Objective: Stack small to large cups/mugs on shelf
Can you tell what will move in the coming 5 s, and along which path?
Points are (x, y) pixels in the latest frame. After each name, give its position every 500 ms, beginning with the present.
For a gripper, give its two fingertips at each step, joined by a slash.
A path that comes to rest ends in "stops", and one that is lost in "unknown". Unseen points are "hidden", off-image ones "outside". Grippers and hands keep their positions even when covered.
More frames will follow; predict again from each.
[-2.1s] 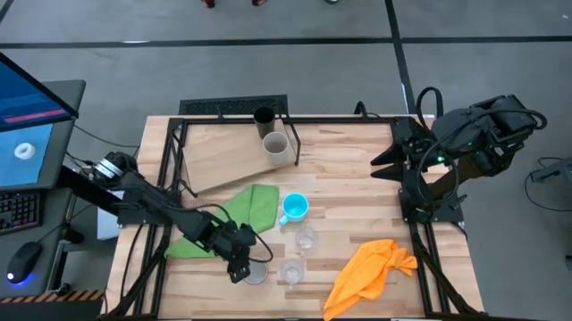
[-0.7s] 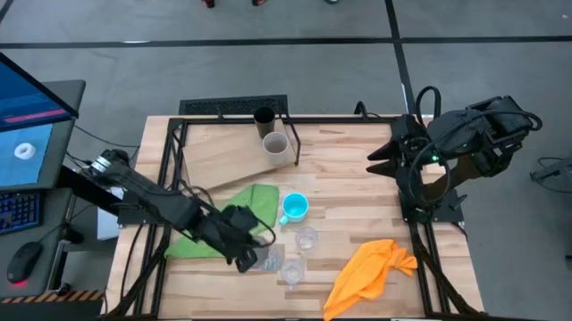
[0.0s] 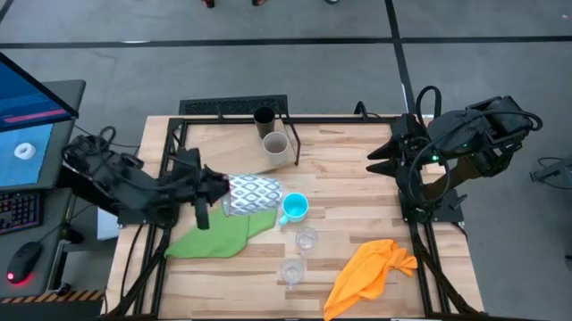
white patterned mug: (253, 193) (252, 191) (239, 151) (234, 130) (235, 130) (237, 132) stops
robot's left gripper: (242, 179)/(242, 179) (241, 173)/(241, 174) (222, 131)/(223, 131) (210, 117)/(211, 117) (226, 121)/(227, 121) (232, 121)/(233, 121) (232, 129)/(232, 130) stops

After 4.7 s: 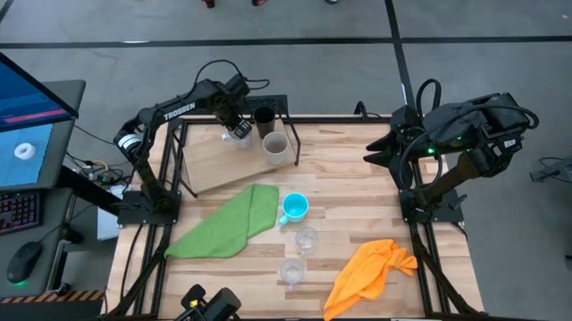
robot's left gripper: (234, 126)/(235, 127) (233, 126)/(236, 129) (234, 120)/(240, 125) (232, 116)/(239, 121) (233, 107)/(241, 113) (247, 126)/(253, 134) (265, 167)/(270, 177) (280, 190)/(285, 199) (278, 195)/(284, 203) (271, 194)/(278, 201) (280, 193)/(288, 199)

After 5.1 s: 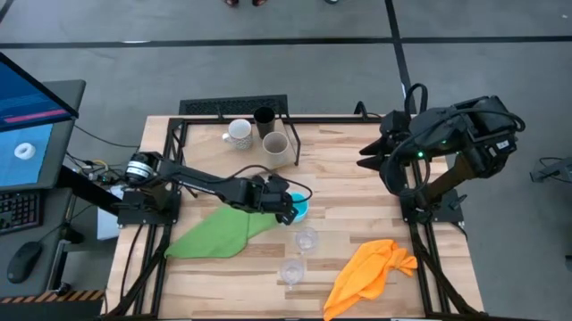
turquoise mug: (294, 208) (291, 211) (295, 219) (298, 217) (300, 215) (305, 214) (303, 230) (273, 239) (163, 291) (235, 188) (242, 177)
robot's left gripper: (281, 195)/(288, 201) (282, 203)/(289, 209) (287, 209)/(288, 209) (290, 205)/(290, 205) (293, 205)/(293, 205) (295, 202)/(295, 202) (293, 215)/(294, 215) (274, 220)/(274, 220) (189, 273)/(188, 274) (229, 173)/(229, 173) (229, 167)/(229, 167)

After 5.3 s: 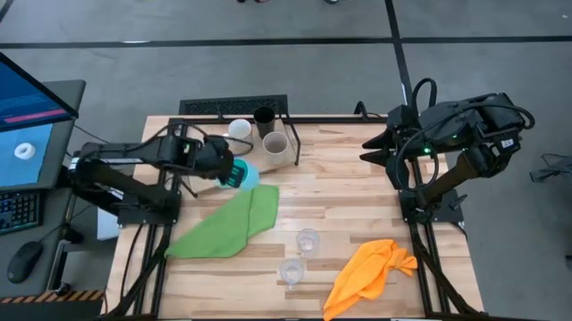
turquoise mug: (240, 175) (241, 171) (243, 167) (244, 165) stops
robot's left gripper: (231, 168)/(231, 168) (233, 164)/(233, 164) (235, 162)/(235, 162) (235, 159)/(235, 159) (236, 157)/(236, 157) (237, 157)/(237, 157) (236, 157)/(238, 157) (234, 154)/(241, 156) (224, 154)/(235, 157) (226, 154)/(237, 156) (266, 191)/(273, 197)

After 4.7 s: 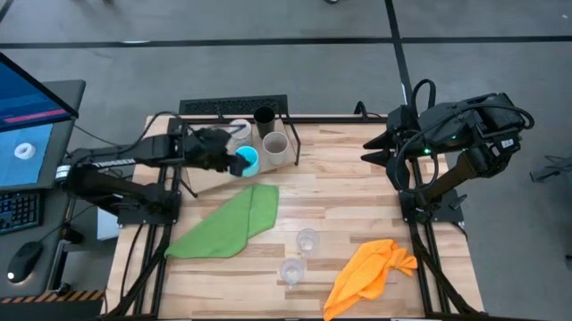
clear plastic cup: (307, 242) (307, 242) (307, 242) (307, 242) (299, 239) (300, 235) (303, 232) (312, 225) (321, 224) (305, 242) (246, 279)
robot's left gripper: (242, 161)/(251, 164) (277, 209)/(283, 216) (290, 221)/(297, 231) (295, 224)/(301, 235) (291, 223)/(297, 233) (293, 226)/(293, 227) (295, 223)/(295, 223) (308, 209)/(308, 209) (314, 206)/(314, 206) (322, 213)/(322, 213) (273, 248)/(273, 248)
robot's right gripper: (362, 158)/(365, 147) (362, 158)/(365, 147) (362, 158)/(364, 147) (362, 158)/(364, 147) (362, 158)/(364, 147) (362, 158)/(364, 147) (361, 158)/(364, 147) (364, 156)/(367, 145) (377, 149)/(378, 139) (391, 130)/(394, 121) (390, 130)/(393, 121)

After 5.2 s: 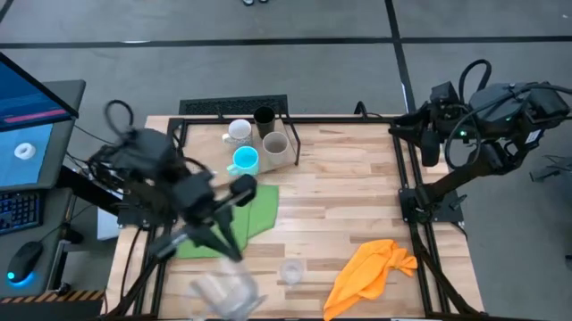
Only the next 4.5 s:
clear plastic cup: (227, 292) (141, 307) (115, 212) (104, 50) (184, 88) (259, 139) (256, 152) (238, 114) (232, 112) (213, 133)
robot's left gripper: (243, 259)/(243, 259) (161, 288)/(161, 288) (103, 220)/(103, 220) (86, 49)/(86, 49) (175, 59)/(175, 60) (241, 126)/(241, 127) (248, 152)/(248, 152) (213, 101)/(213, 102) (213, 103)/(214, 103) (199, 129)/(199, 129)
robot's right gripper: (389, 131)/(393, 121) (383, 134)/(387, 124) (382, 134)/(385, 124) (382, 134)/(385, 124) (382, 134)/(386, 124) (381, 133)/(385, 124) (379, 133)/(383, 123) (371, 134)/(375, 124) stops

